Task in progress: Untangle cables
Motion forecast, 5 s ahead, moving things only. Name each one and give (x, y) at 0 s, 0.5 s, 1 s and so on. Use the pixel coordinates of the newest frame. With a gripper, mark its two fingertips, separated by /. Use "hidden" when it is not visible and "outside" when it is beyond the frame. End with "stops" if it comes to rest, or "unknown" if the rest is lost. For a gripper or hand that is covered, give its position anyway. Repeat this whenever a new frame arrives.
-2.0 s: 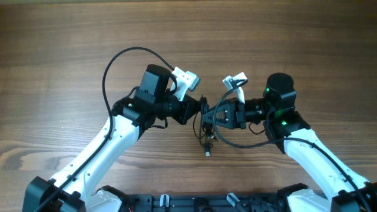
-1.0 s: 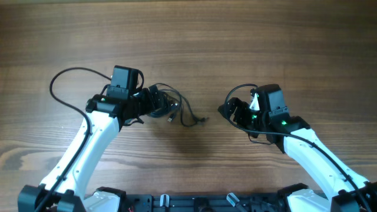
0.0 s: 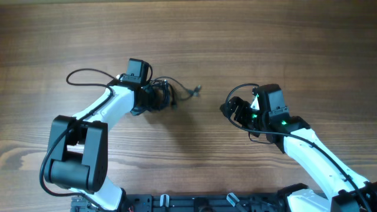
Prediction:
tangled black cable bundle: (163, 95) (172, 115) (175, 117) (188, 129) (196, 138) (191, 135) (191, 134) (197, 128) (206, 120) (201, 99) (182, 97)
robot's left gripper: (150, 104)/(150, 104) (157, 128)/(157, 128) (157, 119)/(157, 119) (182, 131)/(182, 131) (195, 124)/(195, 124) (176, 121)/(176, 121) (170, 117)/(170, 117) (192, 112)/(193, 112) (183, 89)/(202, 112) (178, 101)/(196, 94) (171, 98)/(171, 98)
robot's right gripper: (221, 108)/(241, 121) (210, 112)/(228, 115) (185, 118)/(198, 140) (197, 97)/(202, 123) (204, 90)/(215, 103) (217, 105)/(224, 112) (198, 129)/(207, 119) (197, 130)/(206, 115) (203, 114)/(203, 114) (201, 92)/(202, 92) (196, 104)/(209, 110)

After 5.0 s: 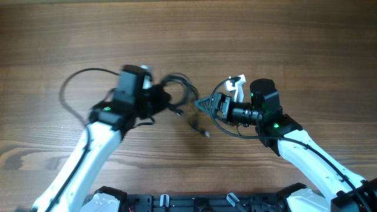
tangled black cable bundle: (182, 97) (158, 97) (163, 107) (164, 111) (163, 106) (164, 98) (178, 103) (194, 120) (195, 124) (194, 117) (188, 100)
robot's left gripper: (171, 98)/(171, 98) (150, 100)/(150, 100) (156, 107)/(156, 107) (145, 108)/(146, 108) (148, 97)/(149, 97) (148, 86)/(149, 86) (168, 99)/(169, 99) (190, 114)/(190, 115) (188, 112)/(191, 115) (159, 104)/(180, 114) (171, 113)/(182, 97)
robot's right gripper: (196, 104)/(209, 110) (185, 109)/(200, 102) (180, 114)/(186, 105) (185, 125)/(185, 125) (182, 121)/(182, 121) (175, 131)/(176, 126) (209, 109)/(211, 98) (202, 113)/(201, 105) (194, 111)/(194, 110) (195, 101)/(195, 101) (192, 85)/(192, 85)

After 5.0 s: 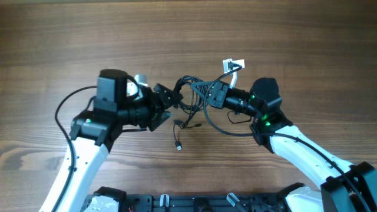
tangled black cable bundle: (188, 100) (189, 101) (183, 101) (173, 101) (163, 100) (169, 100) (179, 100) (189, 100) (191, 111) (193, 123) (192, 121)
robot's left gripper: (171, 113)/(182, 97) (185, 109)/(189, 99) (177, 94)/(177, 93) (164, 96)/(164, 96) (165, 101)/(165, 100) (153, 98)/(154, 98) (176, 98)/(177, 98) (181, 96)/(181, 96) (183, 114)/(183, 114) (191, 118)/(192, 119) (180, 113)/(192, 115)
robot's right gripper: (192, 85)/(192, 85) (192, 86)/(192, 86) (202, 91)/(209, 94) (172, 120)/(182, 110) (168, 112)/(168, 111) (178, 118)/(178, 118) (182, 114)/(182, 114) (194, 115)/(196, 114) (211, 101)/(217, 89) (200, 113)/(201, 106) (198, 105)/(198, 104)

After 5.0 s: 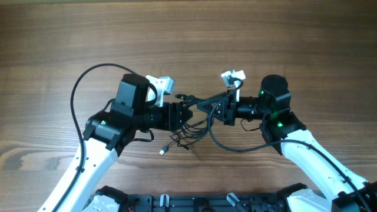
tangled black cable bundle: (192, 121) (194, 117) (172, 99) (162, 93) (161, 93) (175, 100) (175, 103) (174, 105) (173, 105) (170, 104) (180, 110)
robot's left gripper: (180, 113)/(192, 115) (189, 111)/(190, 111) (158, 93)/(158, 93) (153, 90)/(153, 90) (150, 89)/(150, 89) (167, 96)/(167, 96) (168, 93)/(168, 93) (168, 92)/(168, 92) (168, 93)/(168, 93) (164, 90)/(164, 90) (178, 99)/(178, 99)
robot's right gripper: (198, 105)/(198, 104) (199, 101)/(200, 99) (198, 105)/(206, 101) (180, 120)/(187, 115) (188, 94)/(195, 92) (191, 93)/(194, 91) (190, 101)/(193, 99) (189, 109)/(190, 108) (209, 103)/(209, 103) (203, 97)/(212, 97) (192, 100)/(200, 94)

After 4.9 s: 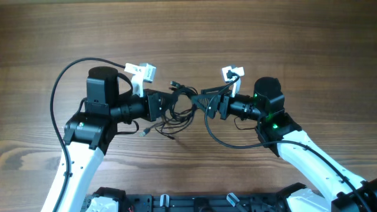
tangled black cable bundle: (179, 110) (183, 110) (183, 109) (183, 110) (174, 102) (174, 100) (175, 100) (176, 100) (180, 100) (184, 101) (187, 101)
robot's left gripper: (176, 98)/(176, 98) (178, 100)/(183, 103) (156, 104)/(174, 105) (169, 102)/(183, 105) (174, 99)/(174, 99) (171, 96)/(171, 96) (170, 95)/(170, 95) (174, 97)/(174, 97) (181, 97)/(181, 97) (185, 97)/(185, 97) (185, 97)/(185, 97)
robot's right gripper: (192, 99)/(201, 93) (194, 102)/(194, 102) (194, 102)/(194, 102) (194, 103)/(194, 102) (190, 107)/(201, 101) (196, 100)/(207, 100) (195, 101)/(205, 102) (195, 100)/(206, 101) (196, 91)/(206, 93) (206, 87)/(218, 93) (217, 90)/(222, 84)

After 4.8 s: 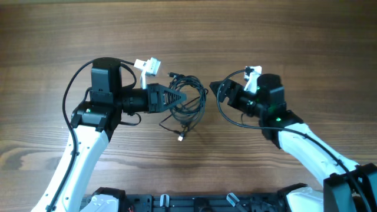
tangled black cable bundle: (187, 101) (187, 101) (189, 102) (195, 102) (195, 101) (195, 101) (196, 100) (194, 99) (200, 101) (193, 86) (209, 100)
robot's left gripper: (185, 97)/(185, 97) (185, 97)/(185, 97) (185, 97)/(185, 96) (196, 97)/(196, 97) (196, 96)/(196, 96) (198, 93)/(198, 93) (193, 93)/(193, 93) (193, 96)/(193, 96) (200, 102)/(200, 102) (193, 81)/(193, 81) (209, 98)/(209, 98)
robot's right gripper: (211, 85)/(226, 91) (217, 102)/(217, 91) (199, 89)/(206, 84) (201, 83)/(209, 82) (199, 81)/(205, 82) (246, 80)/(259, 93) (225, 94)/(234, 87) (227, 101)/(228, 83) (220, 99)/(220, 95) (223, 106)/(222, 105) (233, 106)/(230, 87)

